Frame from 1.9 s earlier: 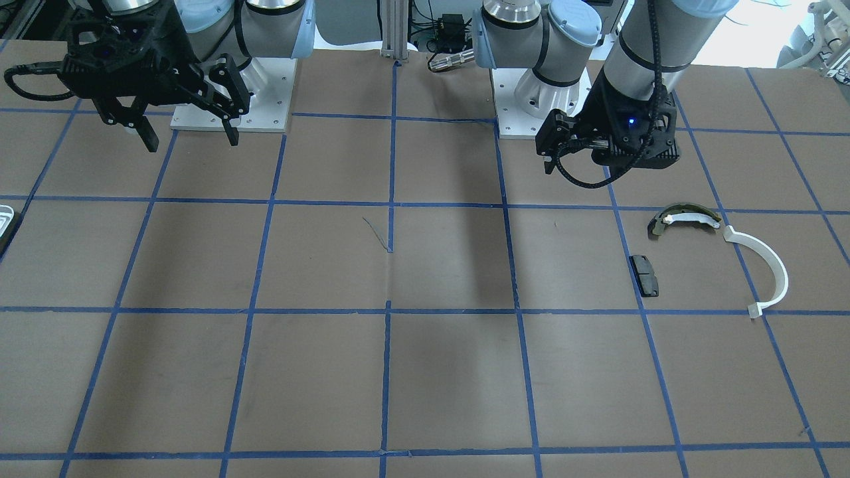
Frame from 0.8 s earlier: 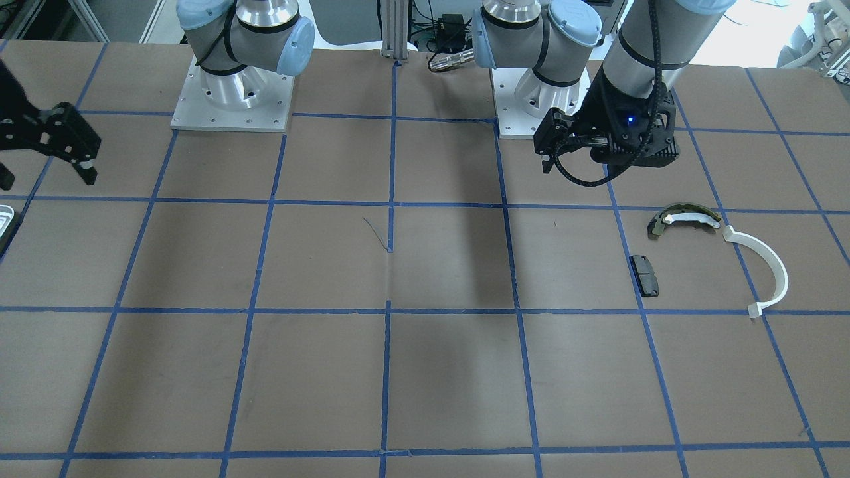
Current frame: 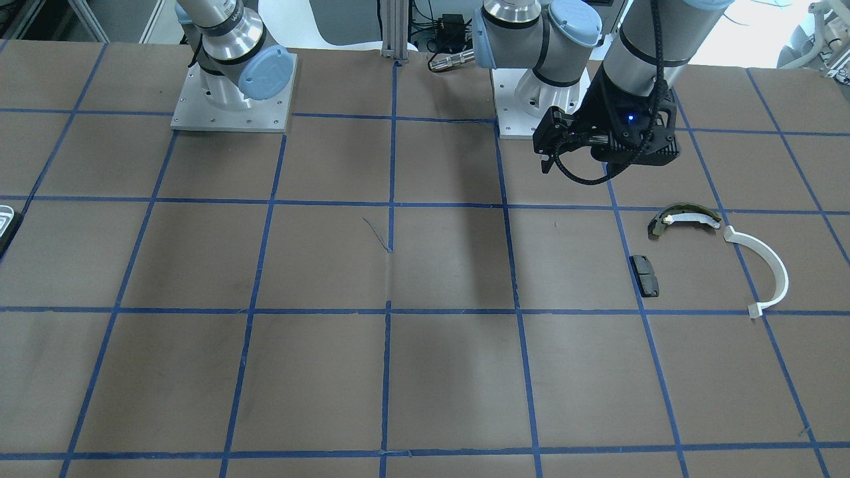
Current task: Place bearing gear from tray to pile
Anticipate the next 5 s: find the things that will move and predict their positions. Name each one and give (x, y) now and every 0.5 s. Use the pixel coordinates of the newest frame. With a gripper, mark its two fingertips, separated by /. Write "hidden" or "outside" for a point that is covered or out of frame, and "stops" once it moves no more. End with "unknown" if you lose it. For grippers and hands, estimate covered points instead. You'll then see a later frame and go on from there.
robot's left gripper: (605, 174)/(546, 170) (605, 175)/(546, 171) (605, 176)/(546, 172) (605, 180)/(546, 176) (605, 183)/(547, 179) (605, 183)/(547, 179) (606, 182)/(547, 179) (607, 182)/(548, 178) (608, 185)/(549, 182) (611, 188)/(552, 185) (605, 195)/(548, 193)
robot's right gripper: outside outside outside outside outside outside outside (67, 274)/(52, 277) (278, 278)/(265, 279) (404, 259)/(392, 260) (406, 264)/(375, 270)

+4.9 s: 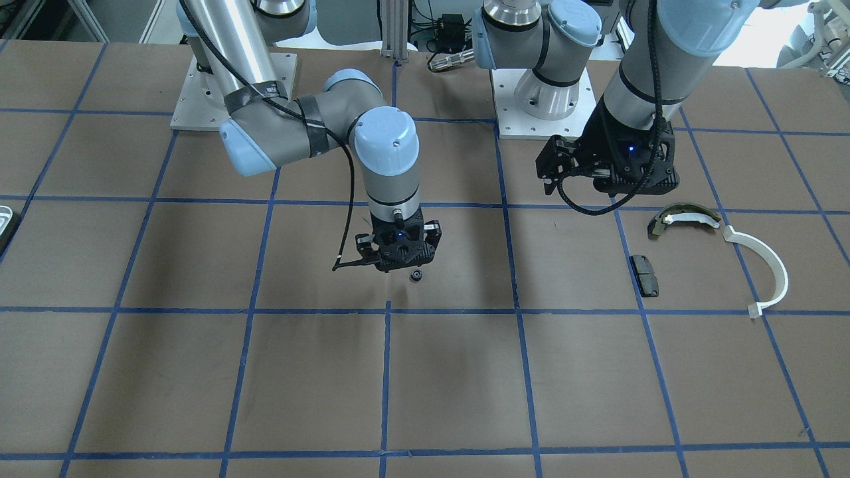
robot's left gripper: (606, 193)/(549, 191) (573, 207)/(518, 204) (485, 235)/(433, 226) (452, 257)/(405, 246) (440, 265)/(398, 255) (433, 275)/(399, 266) (421, 274)/(410, 271) (451, 281)/(440, 278) (567, 287)/(554, 284) (659, 275)/(646, 274) (697, 267)/(686, 265)
robot's right gripper: (413, 262)/(386, 266) (316, 264)/(263, 282) (141, 235)/(84, 267) (20, 210)/outside outside outside outside outside outside outside (146, 279)/(130, 289)

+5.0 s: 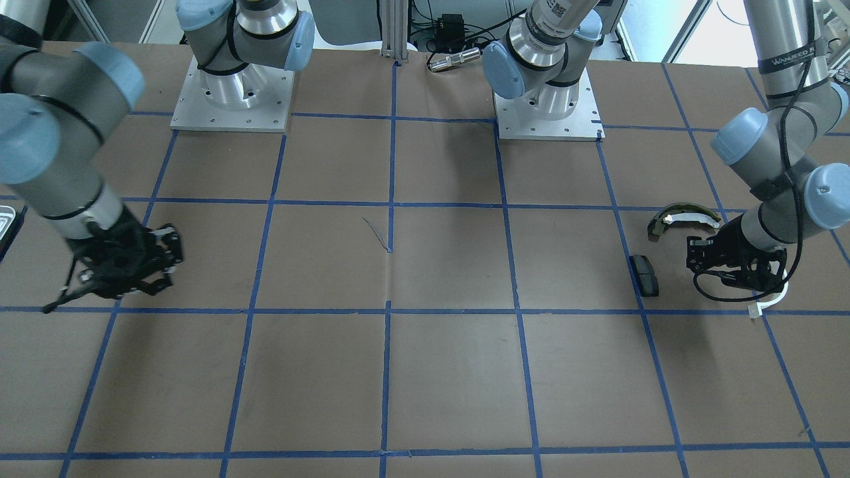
robot's left gripper: (697, 267)/(686, 265) (695, 269)/(682, 266) (713, 271)/(674, 264) (693, 273)/(644, 268) (622, 270)/(572, 266) (522, 259)/(473, 250) (460, 254)/(415, 243) (437, 260)/(394, 247) (426, 260)/(387, 248) (412, 262)/(395, 256) (411, 268)/(400, 264)
robot's right gripper: (164, 279)/(148, 288) (336, 256)/(322, 261) (400, 252)/(386, 254) (407, 260)/(379, 264) (346, 259)/(289, 264) (271, 194)/(205, 197) (258, 171)/(187, 174) (245, 172)/(173, 175) stops

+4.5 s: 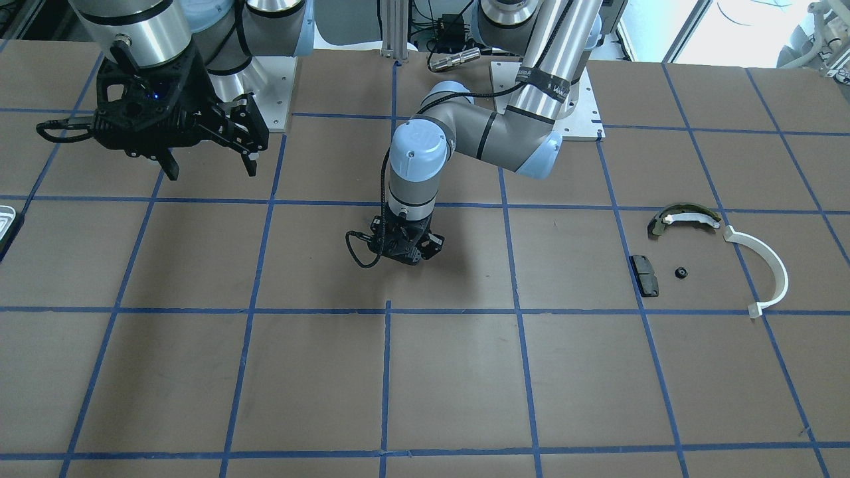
robot's left gripper: (412, 262)/(395, 256) (411, 268)/(400, 264) (492, 293)/(480, 290) (614, 296)/(601, 295) (689, 281)/(677, 279) (709, 270)/(697, 269) (701, 272)/(690, 271) (703, 272)/(690, 271) (728, 272)/(685, 266) (725, 269)/(678, 262) (685, 247)/(632, 241)

